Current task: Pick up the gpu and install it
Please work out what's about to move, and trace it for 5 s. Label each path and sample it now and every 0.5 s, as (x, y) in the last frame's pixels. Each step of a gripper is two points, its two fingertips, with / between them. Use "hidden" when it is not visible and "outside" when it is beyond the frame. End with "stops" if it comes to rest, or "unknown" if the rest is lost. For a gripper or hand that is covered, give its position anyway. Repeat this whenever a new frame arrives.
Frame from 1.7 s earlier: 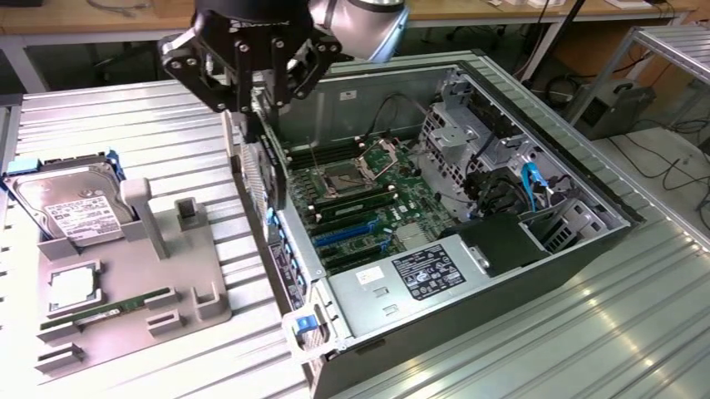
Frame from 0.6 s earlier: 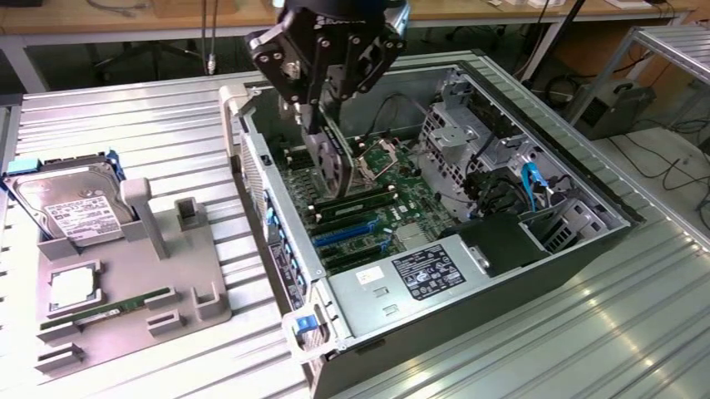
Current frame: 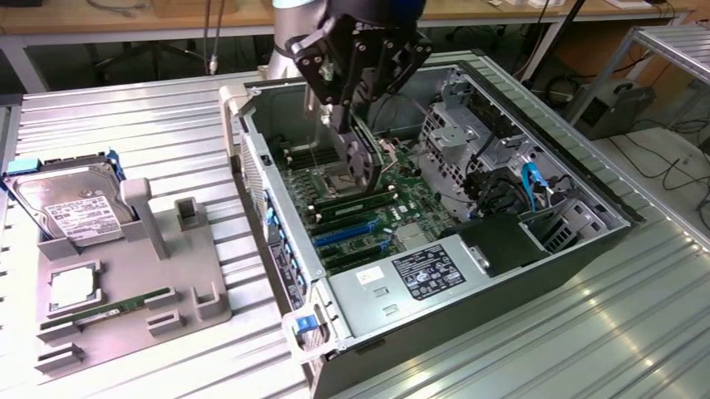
graphics card: (351, 143) (371, 143) (386, 143) (397, 144) (397, 144) (397, 144) (396, 143) stops
gripper: (356, 126)/(341, 129) (380, 130)/(367, 133) (397, 132)/(384, 135) (407, 135)/(395, 138) (407, 137)/(395, 140) stops

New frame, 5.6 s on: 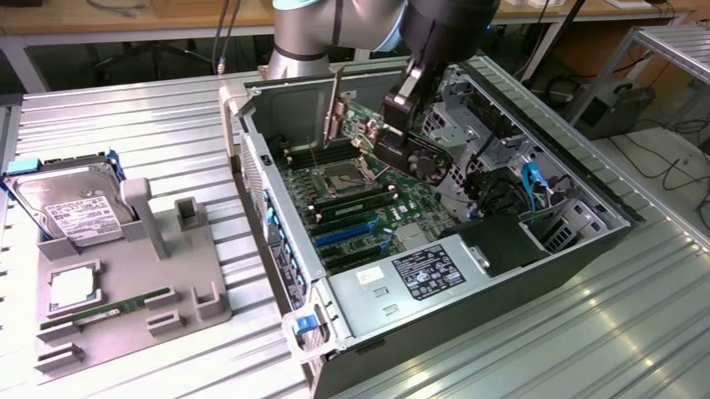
graphics card: (389, 142) (388, 143) (387, 143) (386, 145) (384, 148) (383, 150) (380, 155) (376, 160) (368, 172) (357, 189) (350, 199)
gripper: (400, 137)/(395, 145) (400, 137)/(395, 146) (399, 138)/(396, 147) (398, 140)/(396, 149) (397, 141)/(396, 150) (395, 143)/(397, 152) (393, 146)/(397, 156) (393, 149)/(397, 158) (375, 166)/(380, 176) (362, 187)/(368, 196) (358, 201)/(363, 209)

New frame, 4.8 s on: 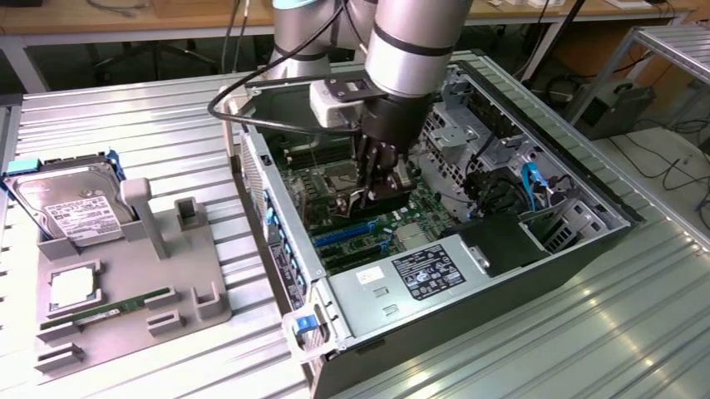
graphics card: (352, 197) (349, 202) (347, 204) (346, 205) (344, 206) (343, 208) (342, 210) (341, 211) (340, 213) stops
gripper: (363, 194)/(368, 203) (357, 201)/(362, 210) (357, 201)/(362, 210) (356, 202)/(361, 211) (354, 203)/(359, 212) (354, 205)/(359, 214) (351, 207)/(356, 216) (350, 209)/(355, 218) (349, 211)/(353, 219) stops

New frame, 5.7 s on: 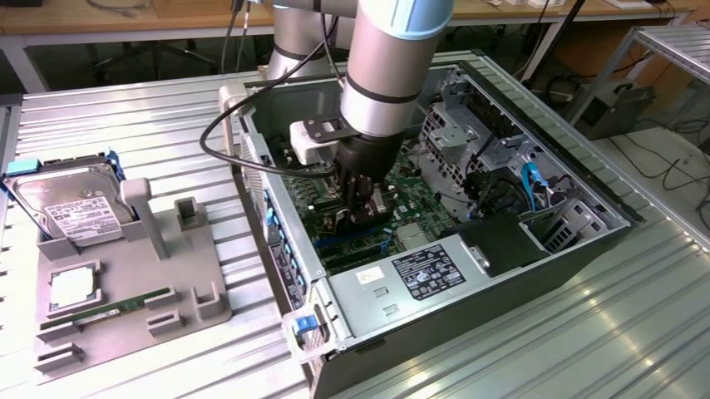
gripper: (345, 218)/(350, 227) (345, 217)/(350, 226) (345, 214)/(350, 223) (345, 215)/(350, 224) (344, 216)/(349, 225) (344, 216)/(349, 226) (344, 216)/(348, 225) (343, 214)/(350, 227) (345, 204)/(352, 217) (347, 202)/(350, 208) (347, 204)/(347, 204)

